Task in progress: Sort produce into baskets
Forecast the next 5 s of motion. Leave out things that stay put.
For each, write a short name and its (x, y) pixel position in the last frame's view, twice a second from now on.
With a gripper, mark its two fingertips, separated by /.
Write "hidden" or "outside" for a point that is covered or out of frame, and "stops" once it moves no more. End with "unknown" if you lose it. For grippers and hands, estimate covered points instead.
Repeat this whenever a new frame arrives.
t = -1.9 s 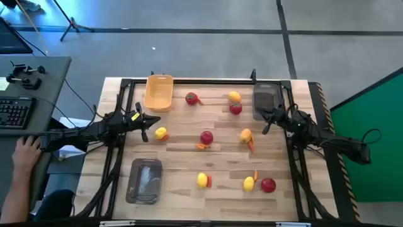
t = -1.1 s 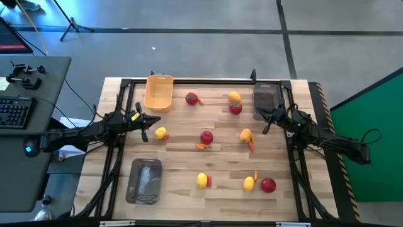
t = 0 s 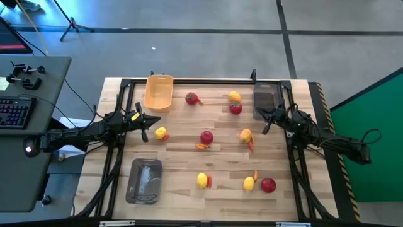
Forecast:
yellow lemon: (161, 133) (161, 133) (161, 133) (161, 133) (161, 133) hidden hidden hidden (166, 124) (152, 166) hidden
robot's left gripper: (161, 118)/(161, 118) (160, 117)/(160, 117) (166, 120)/(166, 120) (158, 122)/(159, 126) (155, 127)/(161, 136) (153, 123)/(158, 133) (154, 119)/(160, 128) (155, 123)/(160, 129) (161, 127)/(164, 133) (148, 164)/(147, 172) (148, 172)/(149, 179)

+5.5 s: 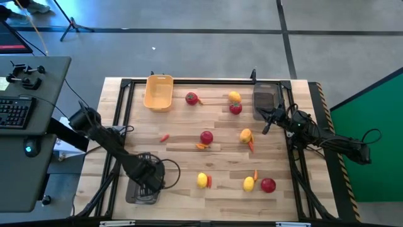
orange-yellow potato: (234, 97) (234, 97) (234, 97) (234, 97) (234, 97) (234, 97) (234, 97) (234, 93) (221, 97) (208, 101) (197, 106)
robot's left gripper: (148, 171)/(149, 181) (150, 173)/(149, 182) (178, 167)/(178, 167) (187, 153)/(187, 153) (198, 151)/(198, 151) (200, 143)/(200, 143) (200, 140)/(200, 140) (201, 132)/(201, 132) (197, 123)/(197, 123) (191, 117)/(191, 117) (190, 113)/(190, 113)
robot's right gripper: (256, 108)/(256, 108) (256, 109)/(256, 109) (257, 107)/(257, 107) (257, 103)/(259, 101) (247, 99)/(252, 95) (234, 100)/(241, 94) (236, 99)/(243, 91) (234, 100)/(241, 94) (233, 98)/(237, 95) (220, 100)/(223, 95) (197, 112)/(199, 106)

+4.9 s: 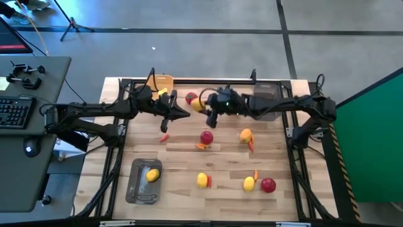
orange-yellow potato: (198, 105) (195, 112) (193, 114) (192, 115) (192, 115) (192, 117) (174, 135) (156, 152) (143, 165) (139, 172) (140, 171)
robot's left gripper: (190, 115)/(190, 115) (185, 110)/(185, 111) (186, 113)/(185, 119) (186, 107)/(184, 119) (193, 109)/(192, 120) (196, 112)/(194, 120) (190, 113)/(188, 120) (163, 140)/(161, 147) (143, 163)/(145, 168) (144, 166)/(147, 171) (142, 165)/(146, 172)
robot's right gripper: (200, 110)/(202, 104) (197, 118)/(199, 112) (194, 119)/(196, 113) (193, 120)/(195, 113) (193, 121)/(195, 114) (194, 122)/(195, 114) (194, 123)/(197, 111) (197, 125)/(199, 118) (199, 123)/(199, 123) stops

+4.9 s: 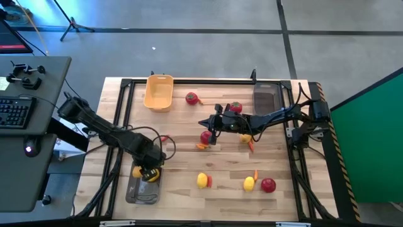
orange-yellow potato: (139, 172) (143, 170) (145, 166) stops
robot's left gripper: (143, 166)/(146, 172) (143, 163)/(147, 172) (145, 156)/(145, 162) (171, 141)/(171, 142) (190, 128)/(190, 128) (189, 124)/(189, 124) stops
robot's right gripper: (199, 123)/(199, 123) (199, 123)/(199, 123) (203, 123)/(203, 122) (212, 133)/(215, 126) (231, 135)/(239, 130) (244, 134)/(254, 133) (243, 135)/(254, 135) (240, 135)/(250, 134) (238, 137)/(247, 134) (240, 142)/(250, 135) (240, 142)/(248, 134)

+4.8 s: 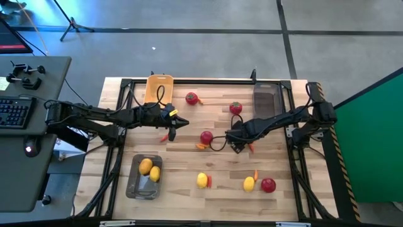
orange-yellow potato: hidden hidden (212, 134) (203, 131) (200, 129) (199, 131) (198, 131) (187, 138) (158, 163) (142, 180) (139, 181)
robot's left gripper: (189, 122)/(189, 123) (189, 120)/(189, 120) (191, 122)/(191, 122) (192, 122)/(192, 125) (194, 119)/(192, 129) (201, 124)/(198, 135) (203, 127)/(201, 134) (190, 132)/(188, 139) (160, 160)/(158, 166) (145, 176)/(145, 182) (142, 178)/(143, 184)
robot's right gripper: (240, 142)/(248, 134) (240, 141)/(246, 135) (215, 141)/(218, 134) (200, 136)/(202, 128) (199, 134)/(200, 126) (198, 136)/(199, 127) (199, 136)/(200, 125) (202, 135)/(205, 124) (202, 131)/(202, 131) stops

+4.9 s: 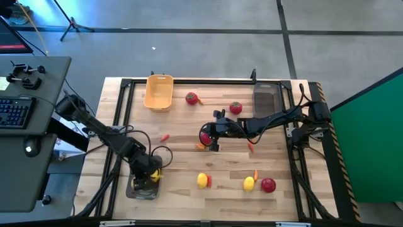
yellow lemon: (249, 184) (249, 184) (249, 184) (249, 184) (249, 184) (249, 184) (249, 184) hidden hidden (217, 150) (212, 140)
robot's left gripper: (142, 178)/(143, 184) (143, 175)/(144, 183) (140, 175)/(141, 184) (157, 167)/(156, 169) (192, 148)/(192, 148) (193, 140)/(193, 140) (193, 138)/(192, 138) (192, 138)/(192, 138) (193, 138)/(193, 138) (197, 134)/(197, 134) (196, 127)/(196, 127)
robot's right gripper: (201, 130)/(201, 130) (202, 131)/(202, 131) (202, 131)/(202, 131) (214, 139)/(214, 139) (237, 164)/(239, 158) (255, 186)/(250, 174) (254, 184)/(245, 175) (254, 185)/(244, 178) (246, 182)/(244, 176) (225, 160)/(225, 154) (208, 145)/(209, 139)

